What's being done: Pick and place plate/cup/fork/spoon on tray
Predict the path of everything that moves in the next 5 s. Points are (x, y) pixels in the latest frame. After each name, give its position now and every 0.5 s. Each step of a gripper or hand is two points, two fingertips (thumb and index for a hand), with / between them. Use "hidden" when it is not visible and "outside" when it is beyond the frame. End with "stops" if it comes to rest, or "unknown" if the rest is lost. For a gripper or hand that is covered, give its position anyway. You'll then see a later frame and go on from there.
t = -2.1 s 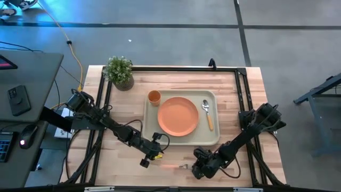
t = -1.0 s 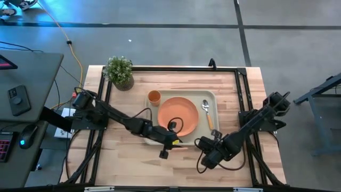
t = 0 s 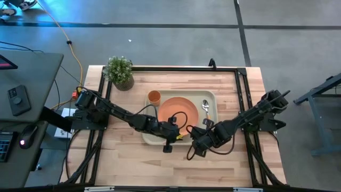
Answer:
fork with pink handle: (188, 137) (187, 137) (187, 137) (188, 134) (189, 133) (190, 132) (191, 131) (190, 133) (189, 135) (191, 128) (191, 120)
robot's left gripper: (182, 138)/(182, 140) (183, 136)/(183, 138) (184, 138)/(184, 138) (191, 133)/(191, 133) (193, 133)/(193, 133) (194, 133)/(194, 133) (193, 131)/(193, 131) (194, 131)/(194, 131) (193, 135)/(193, 135) (194, 128)/(194, 128) (195, 118)/(195, 118)
robot's right gripper: (197, 138)/(197, 138) (189, 134)/(189, 134) (189, 134)/(189, 134) (191, 125)/(193, 122) (202, 125)/(208, 118) (198, 130)/(204, 123) (190, 133)/(194, 126) (202, 132)/(204, 124) (212, 121)/(215, 116) (204, 125)/(204, 119) (198, 117)/(199, 111)

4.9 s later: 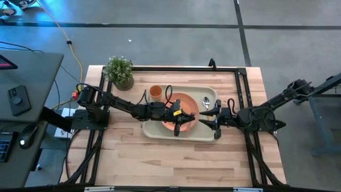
fork with pink handle: (191, 121) (192, 118) (192, 116) (194, 105) (202, 110) (205, 115) stops
robot's left gripper: (195, 119)/(195, 119) (195, 116)/(195, 116) (195, 113)/(195, 113) (194, 113)/(194, 115) (184, 120)/(185, 124) stops
robot's right gripper: (199, 120)/(199, 114) (197, 114)/(197, 108) (192, 109)/(193, 106) (191, 101)/(191, 101) (203, 97)/(203, 97) (205, 100)/(205, 100) (202, 100)/(202, 100) (201, 99)/(201, 99) (199, 98)/(200, 98) (198, 103)/(199, 102) (200, 108)/(200, 108)

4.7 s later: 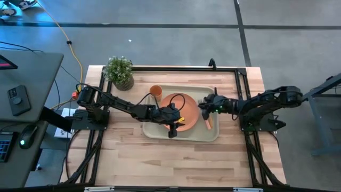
robot's right gripper: (198, 106)/(199, 105) (202, 108)/(202, 108) (206, 112)/(206, 112) (207, 116)/(207, 116) (206, 118)/(206, 118) (204, 119)/(204, 119) (204, 119)/(204, 119) (201, 118)/(201, 118) (200, 115)/(200, 115) (196, 109)/(196, 109) (189, 117)/(189, 117)

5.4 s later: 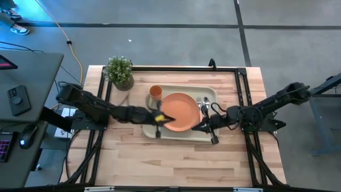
robot's left gripper: (177, 121)/(177, 121) (164, 111)/(164, 111) (158, 107)/(158, 107) (166, 102)/(166, 102) (142, 98)/(142, 98) (129, 96)/(129, 96) (129, 101)/(129, 101) (133, 101)/(133, 101) (136, 108)/(136, 108) stops
robot's right gripper: (191, 128)/(191, 128) (192, 114)/(192, 114) (215, 101)/(215, 101) (207, 107)/(207, 107) (210, 113)/(210, 113) (217, 112)/(217, 112) (221, 115)/(221, 115) (217, 113)/(217, 113) (214, 114)/(214, 114) stops

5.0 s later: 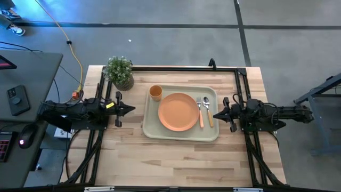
human hand: outside outside outside outside outside outside outside (7, 143)/(19, 133) (14, 138)/(25, 125) stops

